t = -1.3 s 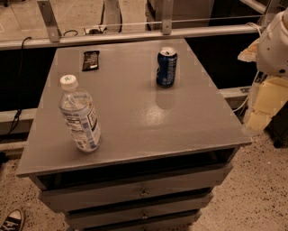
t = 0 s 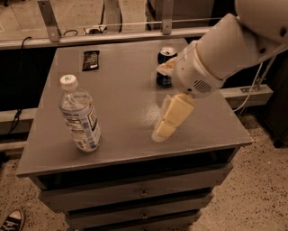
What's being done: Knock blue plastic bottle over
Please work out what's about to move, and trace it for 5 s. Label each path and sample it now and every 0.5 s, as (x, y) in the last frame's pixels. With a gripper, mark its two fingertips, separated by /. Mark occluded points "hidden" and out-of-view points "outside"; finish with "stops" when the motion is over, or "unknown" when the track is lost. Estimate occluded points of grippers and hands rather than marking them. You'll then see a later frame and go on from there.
clear plastic bottle with blue label: (81, 117) (81, 117) (81, 117) (80, 115) (91, 108) (118, 88) (141, 74) (145, 81) (140, 92) (133, 101) (127, 111)
robot gripper with yellow fingers: (157, 138)/(158, 69) (118, 146)/(124, 81) (79, 155)/(90, 92) (64, 145)/(73, 104) (73, 131)/(81, 100) (106, 105)/(110, 80) (133, 93)/(134, 68) (141, 100)/(140, 75) (139, 111)/(136, 85) (132, 121)/(128, 93) (126, 131)/(121, 102)

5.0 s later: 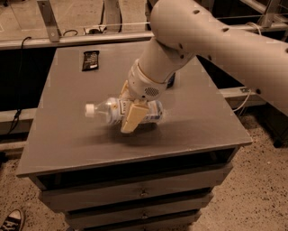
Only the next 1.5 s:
clear plastic bottle with blue label: (127, 111) (133, 105) (133, 108) (131, 113)
robot gripper with yellow fingers: (126, 131)/(121, 102) (128, 140)/(117, 89) (133, 144)/(121, 86) (138, 145)/(126, 87)

